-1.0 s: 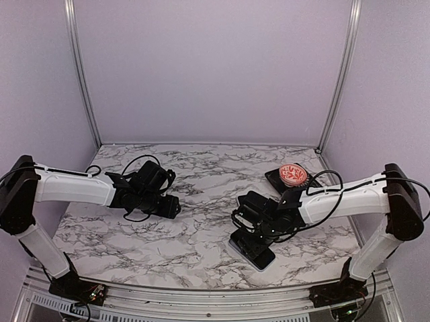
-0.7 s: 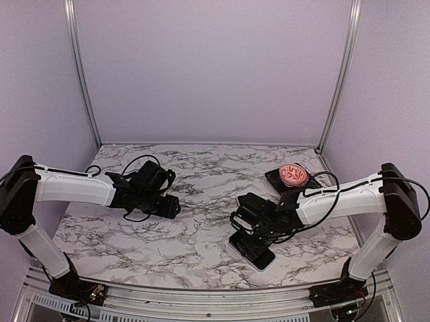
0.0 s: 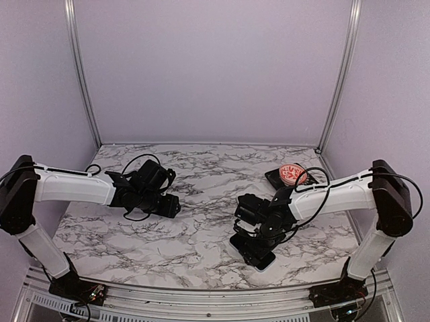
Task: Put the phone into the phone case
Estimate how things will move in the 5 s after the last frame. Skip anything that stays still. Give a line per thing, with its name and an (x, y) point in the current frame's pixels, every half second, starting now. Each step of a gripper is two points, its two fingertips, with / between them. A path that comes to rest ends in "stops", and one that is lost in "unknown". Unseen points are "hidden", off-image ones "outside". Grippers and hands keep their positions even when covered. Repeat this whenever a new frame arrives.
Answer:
black phone: (253, 252) (251, 251) (246, 248) (234, 232) (222, 217) (214, 212) (210, 211) (209, 207) (218, 173) (218, 175) (219, 181)
white phone case: (253, 252) (251, 252) (246, 248) (234, 232) (222, 217) (214, 211) (210, 210) (209, 206) (218, 172) (218, 174) (219, 180)
robot's left gripper: (165, 206)/(179, 209) (166, 206)/(180, 209) (196, 215)/(213, 213) (214, 218)/(221, 216) (212, 218)/(213, 219) (214, 196)/(214, 198) (212, 208)/(213, 211) (209, 191)/(214, 216) (210, 193)/(212, 200) (213, 198)/(214, 201) (214, 203)/(215, 205)
robot's right gripper: (247, 263)/(267, 245) (249, 261)/(264, 247) (242, 260)/(257, 246) (217, 238)/(233, 227) (219, 232)/(238, 213) (227, 232)/(225, 205) (221, 236)/(217, 213) (217, 220)/(217, 218) (222, 190)/(221, 187) (227, 198)/(221, 169) (222, 169)/(221, 166)

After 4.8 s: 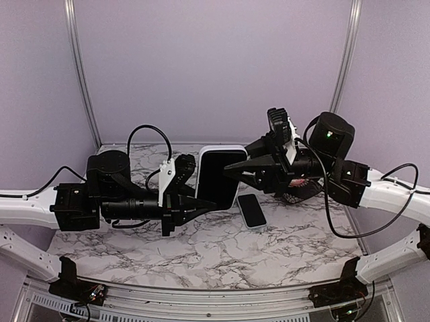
black phone: (220, 180) (218, 183) (218, 186) (214, 189) (212, 189) (214, 194) (213, 194) (211, 209) (211, 215) (212, 219) (212, 219)
white phone case: (220, 178) (218, 182) (218, 185) (214, 188) (212, 187) (214, 194) (213, 193) (211, 210) (211, 216) (212, 220) (212, 220)
robot's left gripper: (215, 203)/(215, 206) (220, 195)/(222, 202) (221, 199)/(222, 202) (217, 200)/(218, 203) (214, 199)/(215, 203) (200, 178)/(205, 193) (179, 153)/(204, 177) (141, 163)/(171, 167) (145, 170)/(174, 174) (136, 168)/(164, 171) (91, 179)/(118, 174)
robot's right gripper: (223, 169)/(221, 162) (220, 174)/(219, 170) (222, 182)/(215, 150) (215, 183)/(211, 155) (215, 187)/(214, 184) (217, 195)/(216, 191) (216, 183)/(216, 181) (211, 210)/(212, 210) (212, 211)/(216, 212) (219, 190)/(236, 188) (295, 162)/(320, 163)

